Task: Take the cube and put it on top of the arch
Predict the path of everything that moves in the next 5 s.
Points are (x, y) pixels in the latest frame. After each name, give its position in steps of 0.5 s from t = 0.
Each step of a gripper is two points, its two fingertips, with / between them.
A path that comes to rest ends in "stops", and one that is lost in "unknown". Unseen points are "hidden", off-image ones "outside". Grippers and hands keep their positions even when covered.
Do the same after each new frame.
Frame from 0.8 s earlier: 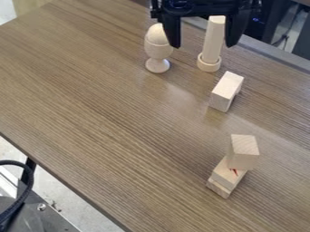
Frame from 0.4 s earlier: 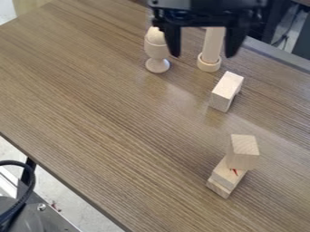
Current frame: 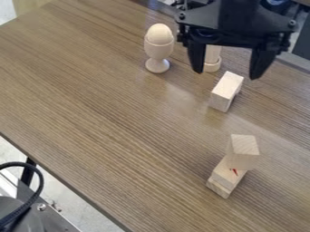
wooden cube: (243, 152) (243, 152) (243, 152) (243, 152) (244, 153) (244, 153) (245, 153) (243, 134) (238, 102) (233, 74) (227, 70)
black robot gripper: (200, 73)/(253, 79) (216, 97)/(267, 107) (232, 122)/(280, 135) (237, 135)/(283, 148) (234, 140)/(277, 153) (231, 145)/(272, 157) (231, 149)/(266, 158) (230, 128)/(259, 138) (227, 94)/(253, 106) (223, 65)/(246, 79) (218, 62)/(240, 75)

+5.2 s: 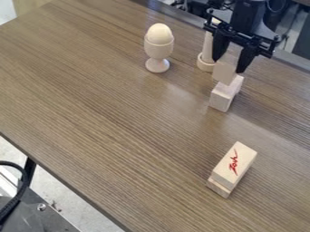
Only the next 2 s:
wooden cube: (225, 69) (225, 70) (226, 71) (228, 72) (230, 73)
black robot gripper: (216, 61)/(238, 73) (215, 64)/(238, 75) (216, 64)/(239, 75) (217, 66)/(241, 76) (217, 68)/(245, 79)

